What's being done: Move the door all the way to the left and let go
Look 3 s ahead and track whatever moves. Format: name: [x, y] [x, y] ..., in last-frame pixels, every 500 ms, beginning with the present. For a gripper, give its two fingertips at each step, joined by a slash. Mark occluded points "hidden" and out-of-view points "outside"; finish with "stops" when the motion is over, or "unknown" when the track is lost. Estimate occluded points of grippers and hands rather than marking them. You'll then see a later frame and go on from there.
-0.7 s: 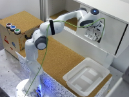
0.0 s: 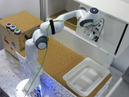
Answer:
white sliding cabinet door: [99, 29] [98, 29] [97, 28] [94, 26] [91, 25] [88, 23] [85, 21]
gripper: [96, 33]/[93, 31] [95, 33]/[94, 32] [94, 32]/[92, 31] [90, 30]/[89, 29] [87, 29]/[86, 27] [84, 27]/[83, 26] [81, 25]/[79, 24]

